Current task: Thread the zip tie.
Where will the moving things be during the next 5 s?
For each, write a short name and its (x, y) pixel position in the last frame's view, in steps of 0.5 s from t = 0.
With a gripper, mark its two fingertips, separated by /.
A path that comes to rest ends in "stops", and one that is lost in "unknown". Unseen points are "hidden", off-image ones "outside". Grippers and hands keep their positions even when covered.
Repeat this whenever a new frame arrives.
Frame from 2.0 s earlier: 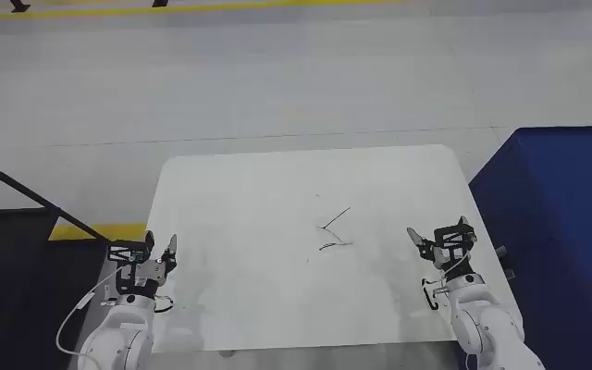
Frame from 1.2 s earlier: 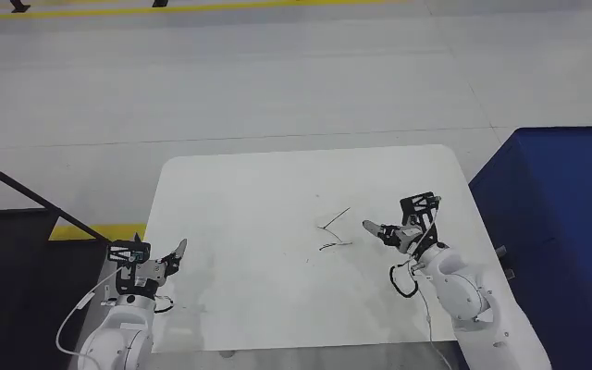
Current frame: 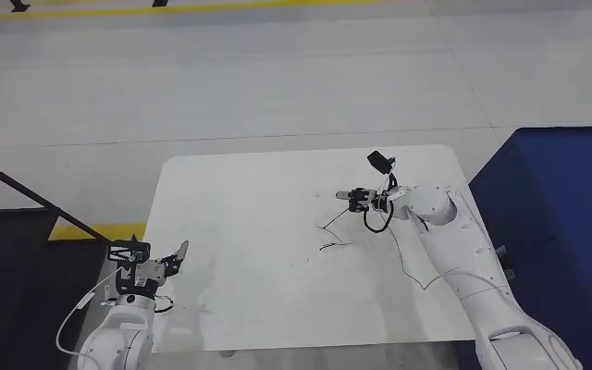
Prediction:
black zip tie: (337, 218) (337, 218) (337, 218) (336, 218) (344, 210) (355, 210) (365, 211) (376, 211) (373, 212) (368, 225) (366, 225)
robot's left gripper: (131, 237)/(191, 243) (131, 237)/(191, 243) (131, 237)/(191, 243) (131, 237)/(191, 243) (131, 237)/(191, 243) (131, 237)/(191, 243) (183, 232)/(236, 247) (256, 238)/(304, 263) (303, 247)/(342, 260) (355, 248)/(364, 224) (362, 238)/(368, 228)
robot's right gripper: (335, 194)/(349, 202) (331, 199)/(345, 204) (339, 204)/(345, 206) (340, 205)/(342, 206) (349, 197)/(349, 197) (355, 204)/(356, 204) (373, 197)/(373, 197) (384, 192)/(383, 192) (384, 190)/(383, 190) (374, 208)/(374, 208) (371, 206)/(370, 206)

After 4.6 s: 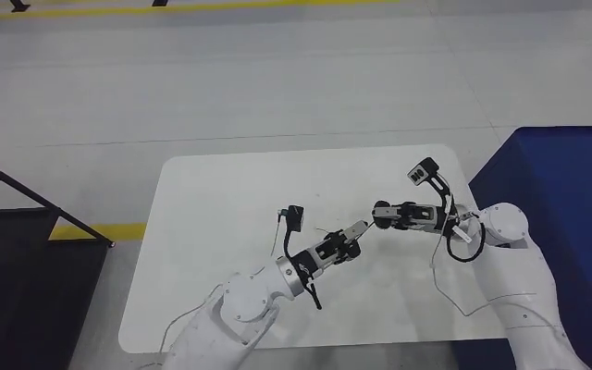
black zip tie: (366, 228) (365, 224) (364, 219) (364, 218) (369, 223) (371, 221) (373, 220) (373, 219) (372, 219) (370, 219) (371, 197)
robot's left gripper: (354, 243)/(366, 223) (361, 235)/(365, 227) (359, 229)/(359, 229) (356, 228)/(356, 228) (364, 233)/(364, 233) (370, 232)/(370, 232) (370, 230)/(370, 230) (354, 228)/(360, 210) (328, 223)/(333, 196) stops
robot's right gripper: (372, 212)/(371, 212) (370, 205)/(370, 206) (372, 203)/(372, 203) (385, 204)/(372, 221) (377, 212)/(362, 233) (363, 224)/(361, 226) (365, 222)/(365, 222) (375, 208)/(375, 208) (375, 207)/(375, 208) (366, 221)/(366, 221) (362, 197)/(362, 197)

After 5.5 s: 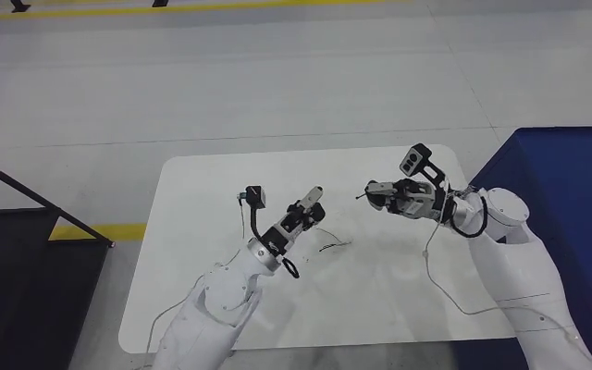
black zip tie: (374, 190) (376, 191) (369, 207) (361, 214) (352, 223) (352, 222) (351, 218) (354, 225) (362, 244) stops
robot's left gripper: (319, 206)/(321, 189) (299, 180)/(328, 209) (298, 195)/(336, 231) (324, 208)/(347, 245) (334, 215)/(342, 231) (339, 224)/(339, 225) (335, 225)/(336, 226) (338, 234)/(338, 235) (344, 248)/(344, 249) (347, 250)/(347, 250) (350, 254)/(350, 254)
robot's right gripper: (364, 189)/(364, 189) (366, 189)/(366, 189) (358, 206)/(358, 207) (350, 212)/(349, 213) (345, 221)/(345, 221) (343, 222)/(343, 222) (358, 199)/(357, 220) (383, 184)/(379, 199) (396, 201)/(387, 196) (377, 246)/(372, 226) (363, 249)/(362, 245)

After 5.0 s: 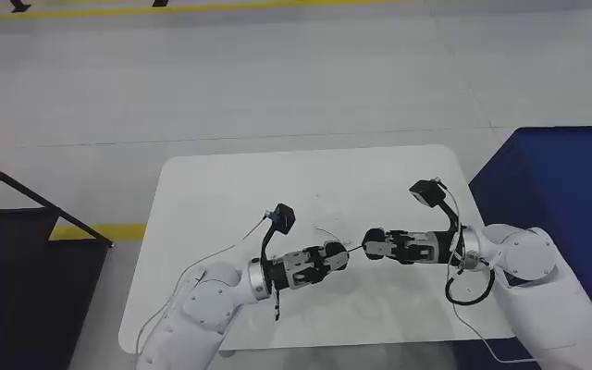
black zip tie: (365, 245) (368, 248) (370, 251) (381, 258) (394, 265) (372, 271) (341, 277) (351, 323) (365, 343) (364, 330) (359, 323)
robot's left gripper: (350, 254)/(350, 254) (353, 257)/(354, 257) (355, 258)/(355, 258) (341, 243)/(350, 261) (307, 235)/(333, 248) (309, 241)/(336, 250) stops
robot's right gripper: (363, 249)/(362, 245) (356, 254)/(355, 251) (355, 254)/(355, 254) (362, 242)/(362, 242) (371, 257)/(371, 256) (381, 259)/(381, 258) (292, 292)/(291, 291) (314, 303)/(313, 301) (361, 352)/(360, 350) outside (340, 296)/(338, 297)

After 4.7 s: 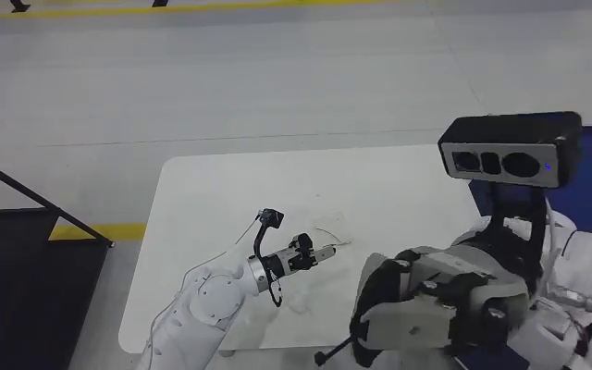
black zip tie: (370, 331) (352, 318) (378, 312) (352, 306) (348, 264) (352, 214) (392, 185) (433, 166) (436, 165) (461, 169) (461, 169)
robot's left gripper: (309, 241)/(336, 250) (309, 241)/(336, 250) (309, 241)/(336, 250) (309, 241)/(336, 250) (309, 241)/(336, 250) (310, 241)/(336, 250) (310, 241)/(336, 250) (310, 240)/(337, 250) (318, 220)/(357, 240) (323, 196)/(360, 242) (323, 191)/(340, 245)
robot's right gripper: (356, 334)/(354, 332) (324, 319)/(323, 320) (383, 343)/(381, 341) (313, 300)/(313, 298) (293, 346)/(292, 344) (323, 231)/(322, 230) (416, 168)/(415, 168) (421, 164)/(421, 164) (424, 161)/(424, 161) (449, 165)/(449, 165) (449, 165)/(449, 165)

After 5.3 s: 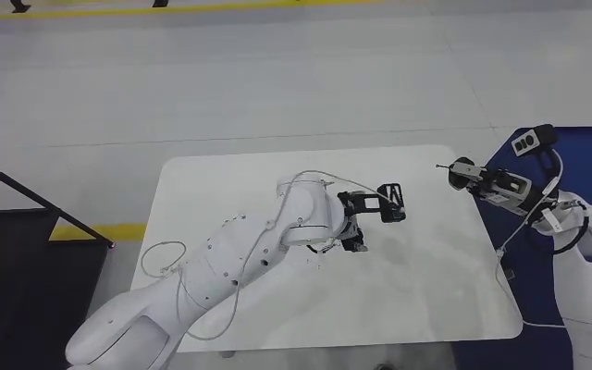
robot's left gripper: (355, 193)/(364, 254) (351, 193)/(369, 249) (339, 208)/(348, 243) (338, 217)/(342, 240) (334, 224)/(338, 246) (324, 226)/(328, 243) (323, 232)/(327, 248) (321, 228)/(325, 242) (325, 240)/(325, 241) (335, 236)/(336, 236) (343, 234)/(343, 234)

